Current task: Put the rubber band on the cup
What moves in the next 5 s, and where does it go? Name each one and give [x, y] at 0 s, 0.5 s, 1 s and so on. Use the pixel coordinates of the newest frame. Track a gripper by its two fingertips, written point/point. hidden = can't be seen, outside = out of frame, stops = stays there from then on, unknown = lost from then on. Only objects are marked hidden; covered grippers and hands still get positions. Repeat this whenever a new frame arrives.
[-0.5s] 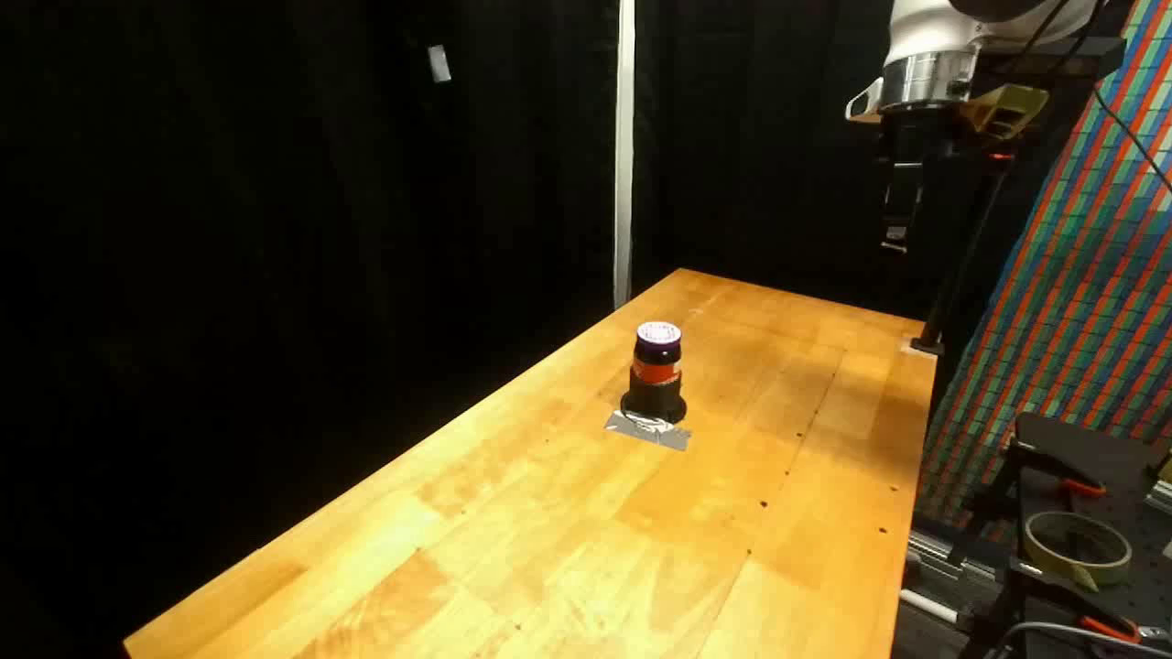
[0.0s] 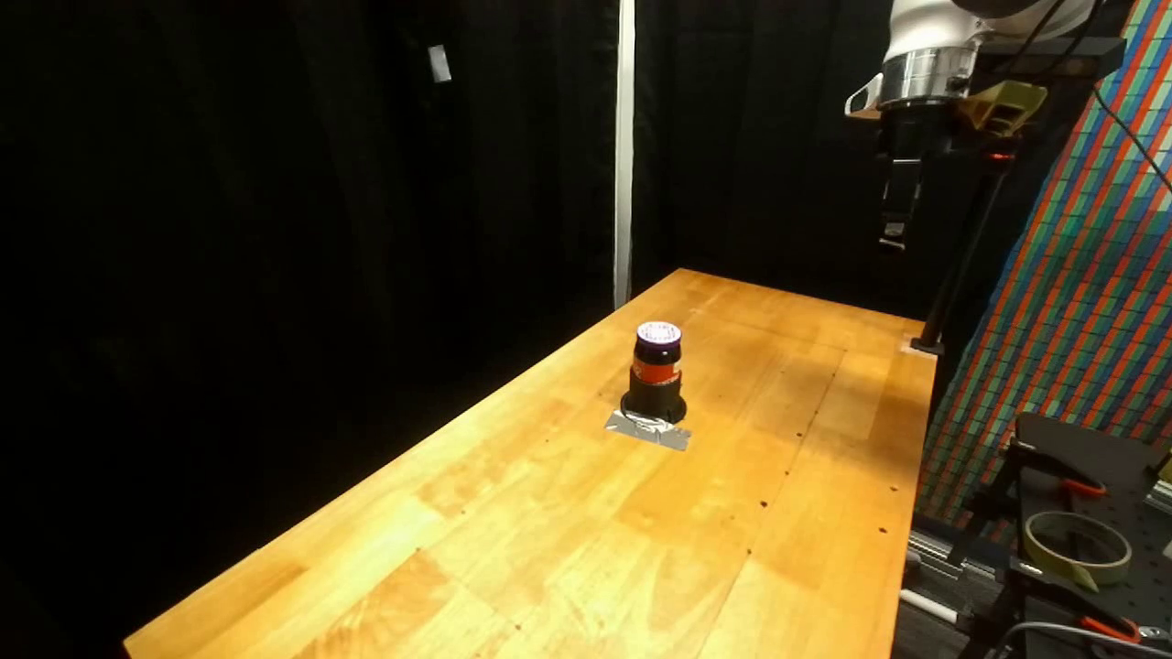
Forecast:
thin rubber band: [894, 238] [813, 246] [732, 253] [659, 283] [641, 313] [639, 332] [654, 334] [667, 337] stops
gripper: [892, 253]/[890, 257] [873, 251]/[870, 256] [746, 246]/[733, 265] [669, 276]/[651, 299] [653, 304]/[634, 328] [651, 323]/[632, 347] [665, 328]/[647, 352] [683, 332]/[665, 356] [682, 331]/[662, 353] [682, 324]/[661, 344] [683, 323]/[661, 343]

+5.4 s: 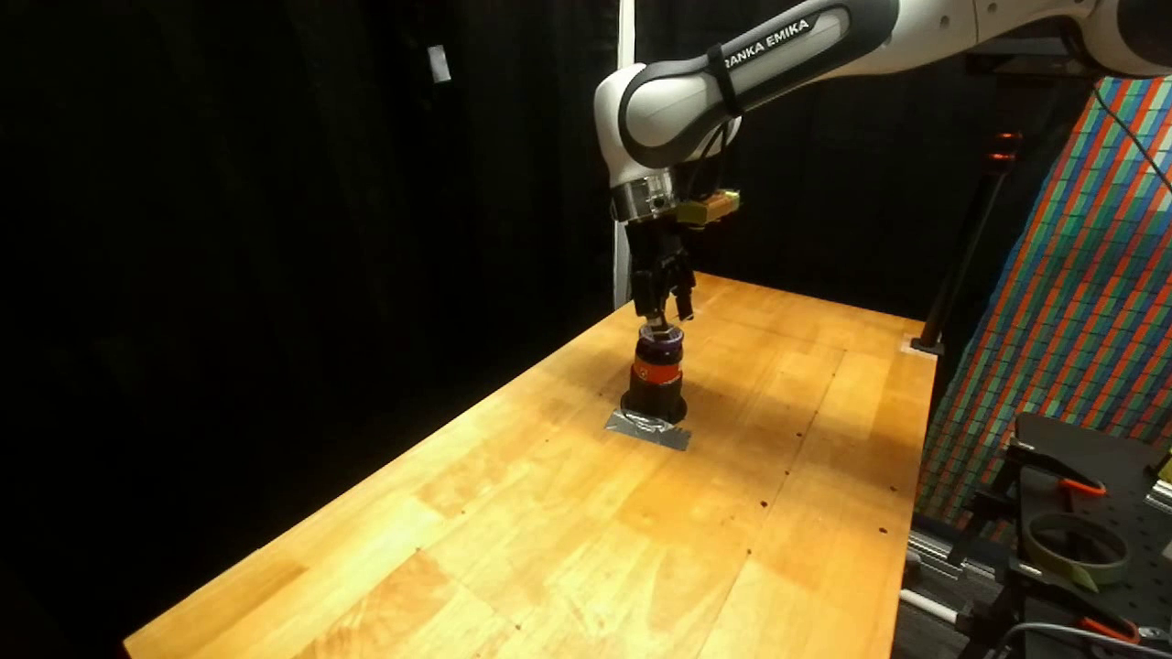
thin rubber band: [665, 329] [668, 350] [667, 361] [668, 362] [667, 361] [666, 359] [665, 355] [666, 350] [667, 347] [665, 345] [657, 348]
gripper: [687, 319]/[665, 339] [702, 349]/[682, 373] [695, 361]/[673, 387] [700, 373]/[686, 391] [692, 385]/[691, 388] [692, 378]/[689, 380] [688, 357]/[685, 358] [697, 342]/[695, 343] [697, 334]/[695, 335] [703, 332]/[699, 333] [710, 338]/[707, 338]

